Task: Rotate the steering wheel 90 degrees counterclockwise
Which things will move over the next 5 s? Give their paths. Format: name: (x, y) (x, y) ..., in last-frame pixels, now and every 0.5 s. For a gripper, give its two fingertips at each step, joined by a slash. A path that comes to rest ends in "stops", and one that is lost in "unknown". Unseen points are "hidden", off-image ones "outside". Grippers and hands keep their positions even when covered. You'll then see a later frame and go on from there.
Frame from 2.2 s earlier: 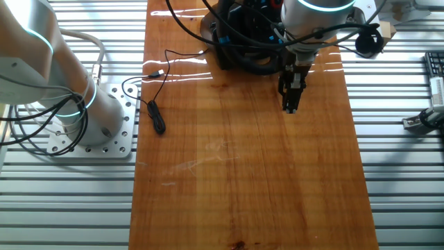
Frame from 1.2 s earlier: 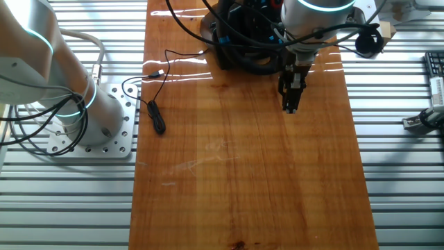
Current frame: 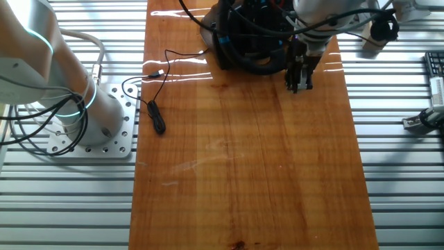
gripper: (289, 78)/(291, 90) (290, 84)/(290, 84) (290, 84)/(290, 84) (291, 80)/(291, 80) (290, 69)/(290, 69) (294, 51)/(294, 51) (300, 31)/(300, 31) (297, 14)/(297, 14) outside outside outside

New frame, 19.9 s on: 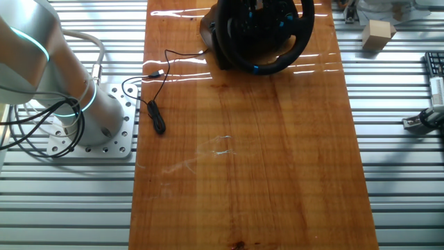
gripper: outside outside outside outside (238, 1)/(238, 1) (237, 4)/(237, 4) (236, 7)/(236, 7) (236, 9)/(236, 9) (236, 13)/(236, 13) (235, 15)/(235, 15) (235, 17)/(235, 17)

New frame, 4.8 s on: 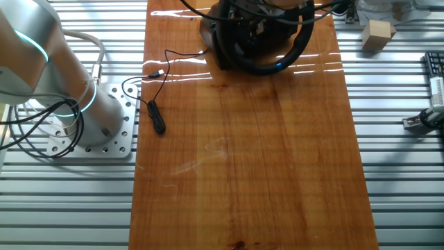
gripper: (235, 16)/(235, 16) (233, 18)/(233, 18) (232, 23)/(232, 23) (232, 24)/(232, 24) (233, 26)/(233, 26) (233, 28)/(233, 28) (233, 28)/(233, 28) (233, 28)/(233, 28) (233, 28)/(233, 28) (232, 28)/(232, 28) (236, 23)/(236, 23)

